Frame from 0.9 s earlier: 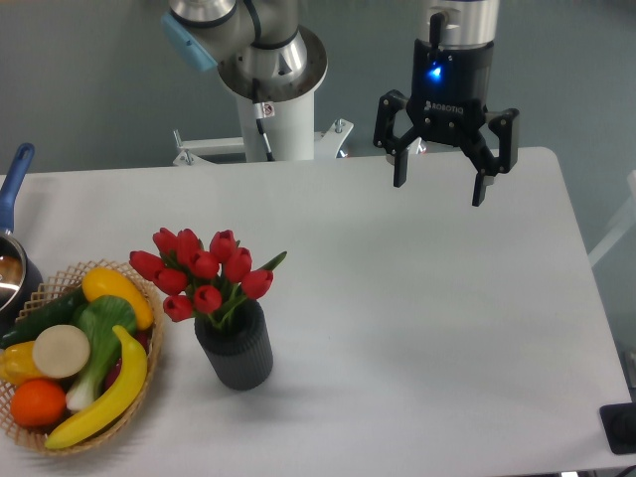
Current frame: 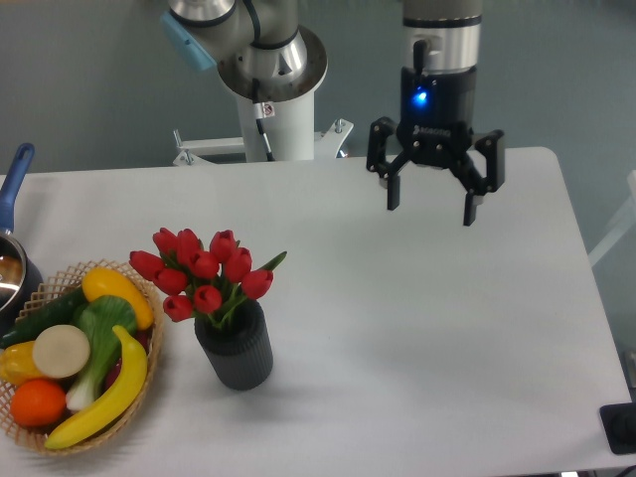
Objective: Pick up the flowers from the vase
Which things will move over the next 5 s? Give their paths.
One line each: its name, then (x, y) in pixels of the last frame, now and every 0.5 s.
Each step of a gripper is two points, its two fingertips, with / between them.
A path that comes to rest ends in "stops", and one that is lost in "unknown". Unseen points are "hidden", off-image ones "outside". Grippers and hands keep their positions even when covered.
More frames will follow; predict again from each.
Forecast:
red tulip bouquet: (209, 281) (209, 281) (209, 281) (209, 281) (209, 281) (209, 281) (207, 284) (204, 286) (199, 289) (195, 295) (198, 299)
gripper: (466, 221)/(396, 207) (432, 246)/(363, 230) (398, 258)/(335, 239) (332, 270)/(278, 243) (288, 284)/(238, 251) (272, 307)/(224, 270) (253, 314)/(212, 273) (238, 318)/(198, 273) (231, 322)/(192, 276) (217, 316)/(199, 296) (225, 314)/(208, 296)

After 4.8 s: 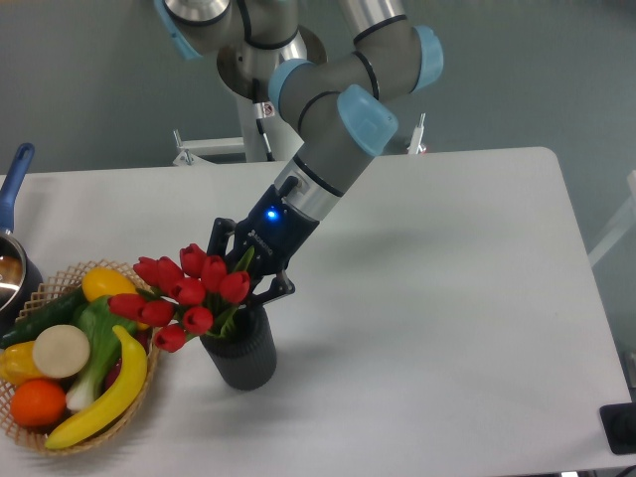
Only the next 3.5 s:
red tulip bouquet: (194, 300) (202, 297) (211, 293) (208, 280) (205, 266) (213, 250) (235, 232) (271, 222)
gripper: (221, 315)/(205, 297) (230, 312)/(212, 293) (238, 307)/(218, 288) (245, 299)/(223, 279) (233, 284)/(210, 264) (227, 273)/(202, 250) (256, 256)/(229, 232) (291, 250)/(262, 227)

